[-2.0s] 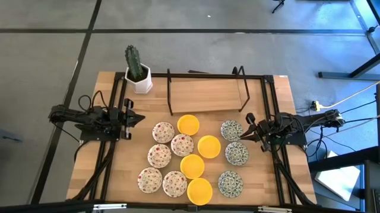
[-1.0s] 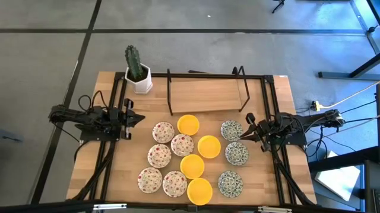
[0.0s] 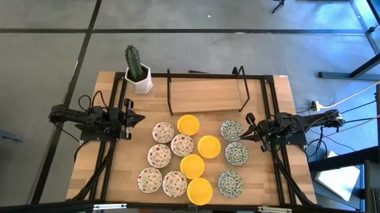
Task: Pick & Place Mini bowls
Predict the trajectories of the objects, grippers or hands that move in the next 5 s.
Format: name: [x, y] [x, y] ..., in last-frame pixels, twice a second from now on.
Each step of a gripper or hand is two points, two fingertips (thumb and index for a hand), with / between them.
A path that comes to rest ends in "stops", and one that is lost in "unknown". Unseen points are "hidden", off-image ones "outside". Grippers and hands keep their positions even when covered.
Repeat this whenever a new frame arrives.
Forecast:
robot's left gripper: [145, 117]/[145, 117] [145, 117]/[145, 117] [145, 117]/[145, 117] [145, 117]/[145, 117] [144, 117]/[144, 117] [143, 113]/[143, 114] [138, 105]/[138, 105] [159, 108]/[159, 108] [161, 113]/[162, 114] [149, 142]/[151, 148] [150, 123]/[154, 130]
robot's right gripper: [240, 139]/[240, 138] [240, 139]/[240, 137] [240, 139]/[240, 138] [240, 139]/[240, 137] [240, 138]/[239, 136] [239, 137]/[239, 135] [238, 129]/[237, 127] stops

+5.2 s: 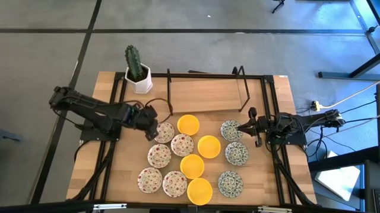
floral bowl with green outside: [163, 133] [163, 133] [163, 132] [163, 131] [163, 130] [162, 126] [159, 120] [157, 115] [160, 113] [172, 107] [190, 96]
robot's left gripper: [150, 118]/[155, 126] [159, 116]/[162, 124] [160, 116]/[163, 124] [160, 117]/[163, 125] [161, 119]/[163, 125] [162, 119]/[162, 119] [159, 112]/[159, 112] [153, 103]/[153, 104] [155, 103]/[155, 104] [167, 95]/[167, 95] [187, 78]/[187, 78]

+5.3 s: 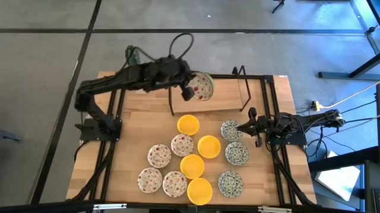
floral bowl with green outside: [200, 86] [198, 88] [195, 89] [194, 90] [194, 92] [186, 90] stops
human hand: outside outside outside outside outside [160, 211]/[167, 203] [160, 211]/[166, 202] [160, 210]/[166, 200] [168, 210]/[170, 198] outside outside
robot's left gripper: [196, 72]/[196, 72] [197, 69]/[197, 69] [191, 79]/[191, 79] [188, 85]/[188, 85] [193, 85]/[193, 85] [187, 82]/[187, 82] [185, 87]/[185, 87] [185, 87]/[185, 88] [185, 81]/[185, 87] [183, 76]/[181, 84] [160, 108]/[160, 109]

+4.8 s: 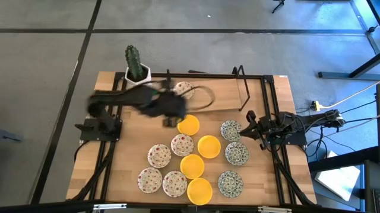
robot's left gripper: [176, 99]/[176, 104] [149, 126]/[149, 126] [164, 147]/[164, 147] [150, 129]/[150, 129] [150, 133]/[150, 133] [156, 127]/[156, 127] [168, 113]/[168, 114] [174, 120]/[174, 120] stops
robot's right gripper: [240, 135]/[239, 134] [240, 132]/[239, 131] [239, 130]/[239, 128] [240, 136]/[240, 135] [239, 132]/[239, 130] [238, 132]/[237, 130] [240, 138]/[240, 136] [240, 138]/[239, 136] [238, 135]/[238, 134] [213, 140]/[213, 140] [202, 146]/[201, 142]

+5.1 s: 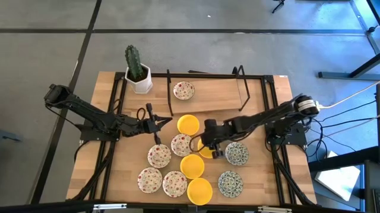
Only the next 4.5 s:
yellow bowl: [209, 147] [209, 147] [209, 147] [209, 147] [209, 147] [208, 146] [207, 137] [206, 118] [206, 109] [207, 102]
robot's right gripper: [202, 147]/[201, 142] [204, 141]/[203, 133] [205, 142]/[204, 134] [205, 143]/[205, 136] [205, 138]/[204, 137] [203, 136]/[203, 135] [202, 126]/[202, 125] [204, 106]/[204, 106] [208, 92]/[208, 92] [207, 92]/[207, 92]

